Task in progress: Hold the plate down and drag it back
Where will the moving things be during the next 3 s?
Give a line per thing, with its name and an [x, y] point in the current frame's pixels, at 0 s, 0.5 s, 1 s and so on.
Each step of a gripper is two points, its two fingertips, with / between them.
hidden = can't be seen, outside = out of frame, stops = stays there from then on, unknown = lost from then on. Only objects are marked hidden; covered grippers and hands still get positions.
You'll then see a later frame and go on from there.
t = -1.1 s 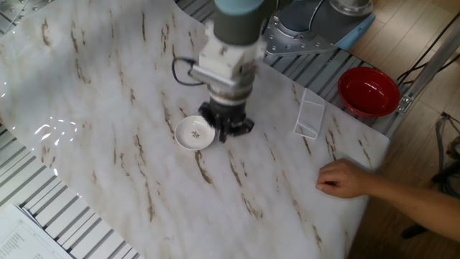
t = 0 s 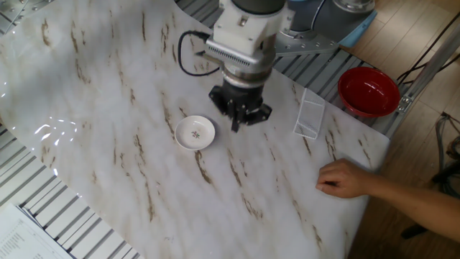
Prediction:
gripper: [239, 126]/[238, 126] [243, 132]/[243, 132] [234, 125]/[234, 125] [224, 114]/[223, 114] [198, 96]/[197, 96] [195, 92]/[194, 91] [196, 98]/[195, 97]

